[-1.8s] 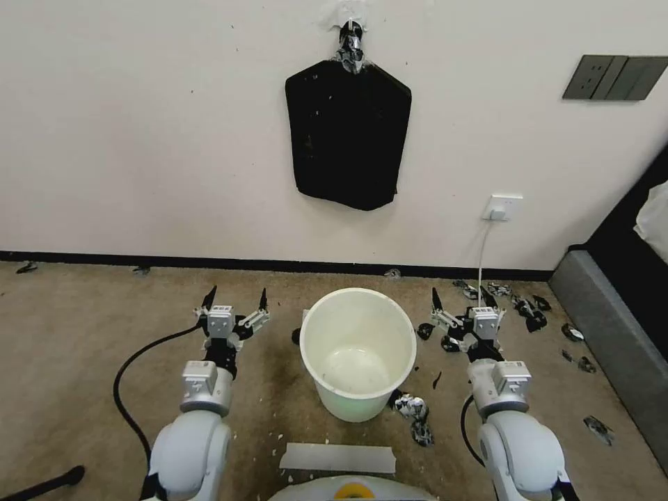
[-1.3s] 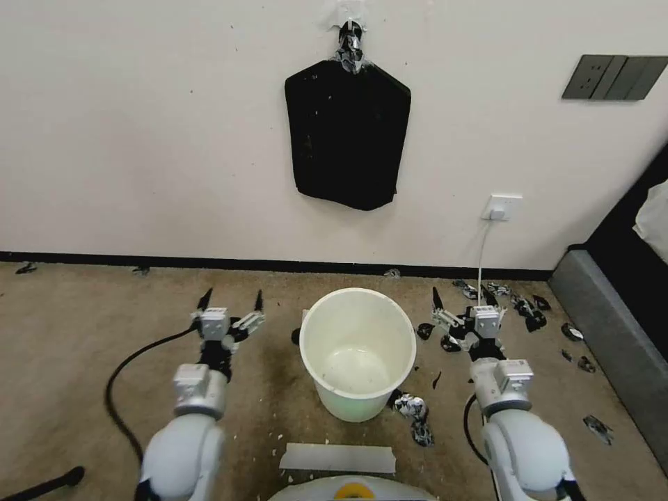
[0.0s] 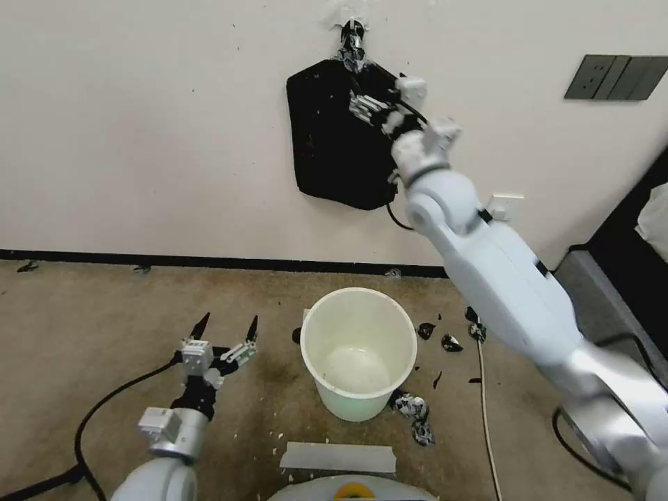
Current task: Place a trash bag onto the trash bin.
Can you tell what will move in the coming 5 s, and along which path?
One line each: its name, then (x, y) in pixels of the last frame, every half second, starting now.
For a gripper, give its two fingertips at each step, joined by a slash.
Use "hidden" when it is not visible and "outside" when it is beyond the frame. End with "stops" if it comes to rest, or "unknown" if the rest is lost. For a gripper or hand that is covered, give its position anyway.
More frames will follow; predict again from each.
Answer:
robot's left gripper: (211, 318)/(258, 320) (206, 322)/(251, 322) (200, 328)/(246, 326) (201, 330)/(247, 328) stops
robot's right gripper: (402, 76)/(352, 79) (380, 54)/(335, 54) (368, 61)/(334, 62) (364, 56)/(345, 57) (356, 63)/(351, 63) (355, 66)/(355, 66) (360, 64)/(342, 64) (357, 62)/(343, 63) (353, 67)/(352, 67) (354, 92)/(354, 92) (353, 112)/(353, 112)

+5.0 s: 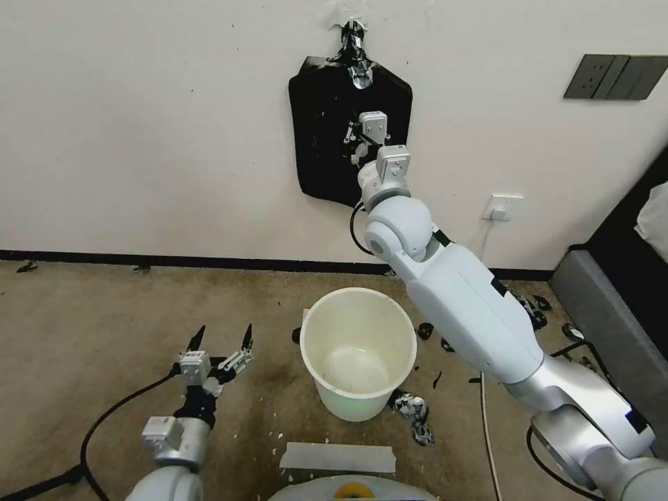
robot's left gripper: (206, 330)/(252, 328) (205, 331)/(251, 328) (204, 334)/(249, 331) (203, 335)/(249, 333) (203, 336)/(248, 333) (203, 337)/(248, 334) (204, 336)/(249, 334) (204, 333)/(250, 331) (206, 329)/(251, 328) (210, 263)/(256, 272) (231, 176)/(269, 188)
robot's right gripper: (353, 112)/(353, 112) (373, 100)/(355, 92) (376, 87)/(343, 61) (370, 74)/(348, 54) (361, 68)/(358, 65) (360, 74)/(360, 74) (362, 94)/(362, 94) (368, 139)/(368, 138) (362, 176)/(362, 176) (349, 196)/(349, 196) (335, 182)/(335, 182)

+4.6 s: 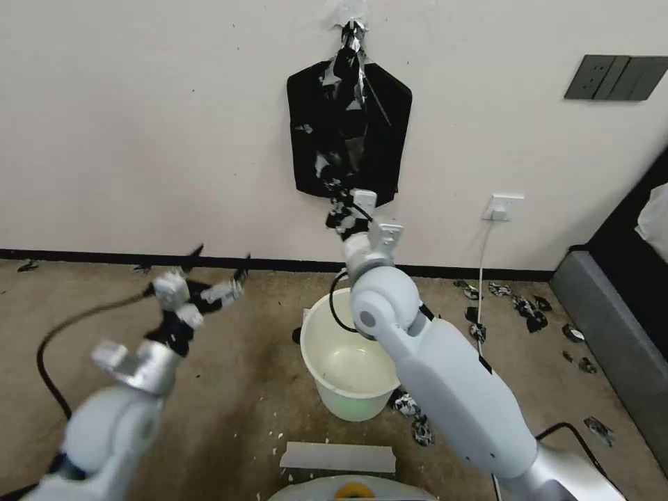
robot's left gripper: (205, 247)/(250, 257) (243, 168)/(281, 178) (289, 138)/(328, 149) (294, 117)/(334, 137) (282, 127)/(319, 151) (297, 115)/(333, 142) (305, 126)/(321, 140) (315, 131)/(315, 131) (314, 130)/(314, 131) stops
robot's right gripper: (336, 192)/(336, 192) (335, 182)/(335, 182) (333, 178)/(333, 178) (331, 175)/(331, 175) (332, 175)/(332, 175) (334, 175)/(333, 175) (336, 172)/(336, 172) (337, 171)/(333, 171) (371, 163)/(339, 165) (370, 109)/(322, 143) (358, 118)/(325, 155)

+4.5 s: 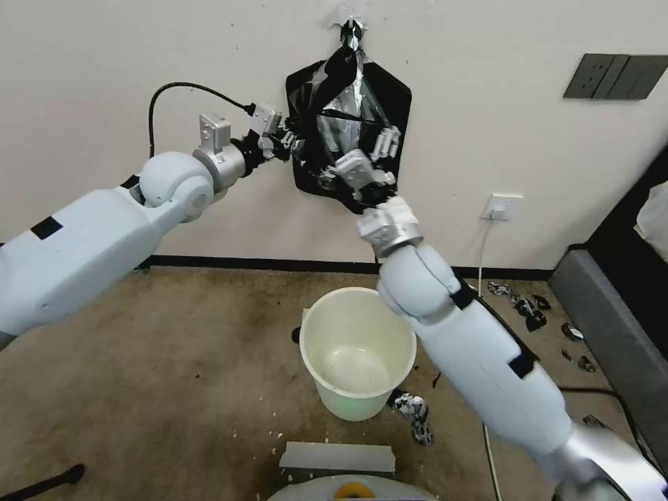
black trash bag: (345, 129) (345, 129) (345, 129) (345, 129) (346, 131) (340, 165) (333, 186) (344, 220) (342, 256) (342, 287) (347, 312)
robot's left gripper: (308, 129)/(309, 129) (310, 133)/(310, 134) (309, 138)/(310, 138) (309, 142)/(309, 142) (305, 140)/(305, 141) (308, 171)/(308, 172) (297, 166)/(297, 166) (290, 203)/(291, 203) (286, 225)/(286, 225) (288, 264)/(288, 264) (293, 305)/(293, 305)
robot's right gripper: (370, 109)/(322, 143) (358, 118)/(325, 155) (365, 104)/(334, 140) (355, 110)/(338, 128) (352, 117)/(352, 117) (359, 161)/(359, 162) (379, 155)/(379, 155) (410, 188)/(410, 188) (408, 205)/(408, 205) (397, 245)/(397, 245) (400, 286)/(400, 286)

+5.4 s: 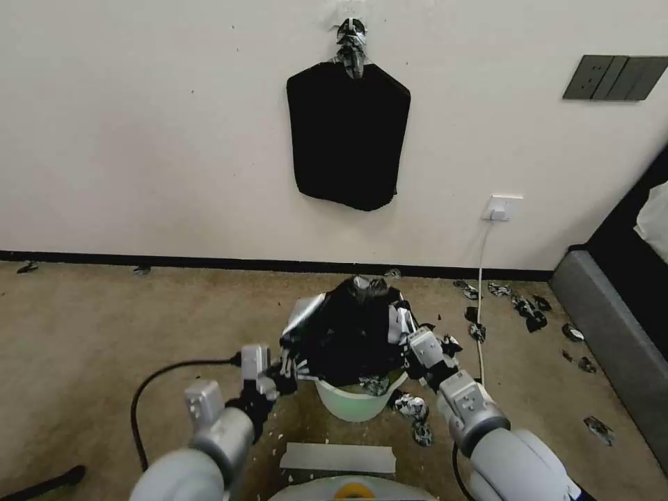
black trash bag: (348, 334) (351, 358) (356, 373) (360, 375) (358, 363) (358, 366) (357, 369) (357, 372) (356, 372) (356, 373) (359, 376)
pale green trash bin: (358, 353) (358, 353) (358, 353) (375, 351) (360, 350) stops
robot's left gripper: (304, 345)/(304, 345) (296, 376)/(296, 376) (299, 392)/(299, 392) (297, 393)/(297, 393) (293, 384)/(293, 384) (291, 377)/(291, 377) (293, 373)/(293, 373) (292, 368)/(296, 369) (281, 366)/(306, 372) (271, 359)/(310, 375) (245, 302)/(289, 311)
robot's right gripper: (402, 320)/(402, 320) (411, 347)/(411, 347) (414, 360)/(414, 361) (416, 360)/(416, 360) (423, 345)/(423, 345) (423, 363)/(423, 363) (417, 367)/(416, 367) (416, 367)/(412, 369) (434, 363)/(407, 380) (447, 359)/(404, 387) (425, 296)/(381, 328)

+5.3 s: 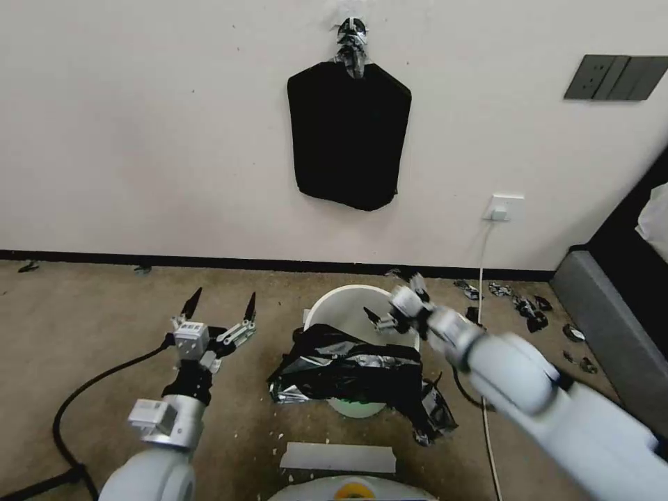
black trash bag: (361, 377) (361, 377) (359, 376) (348, 373) (348, 374) (312, 340) (316, 340) (314, 346) (312, 352) stops
pale green trash bin: (360, 350) (360, 350) (359, 349) (353, 348) (357, 345) (341, 319) (350, 329) (348, 339) (346, 349) stops
robot's left gripper: (204, 292)/(255, 297) (206, 311)/(256, 316) (211, 316)/(260, 322) (214, 320)/(263, 326) (217, 324)/(265, 329) (221, 331)/(269, 336) (224, 328)/(271, 333) (222, 327)/(270, 331) (240, 336)/(283, 334) (204, 310)/(254, 307) (195, 317)/(246, 315)
robot's right gripper: (396, 275)/(366, 311) (377, 272)/(357, 306) (372, 283)/(359, 309) (369, 293)/(364, 303) (377, 299)/(372, 304) (385, 305)/(382, 305) (398, 321)/(395, 320) (394, 341)/(392, 340) (398, 337)/(376, 334) (383, 286)/(339, 294) (353, 323)/(311, 335)

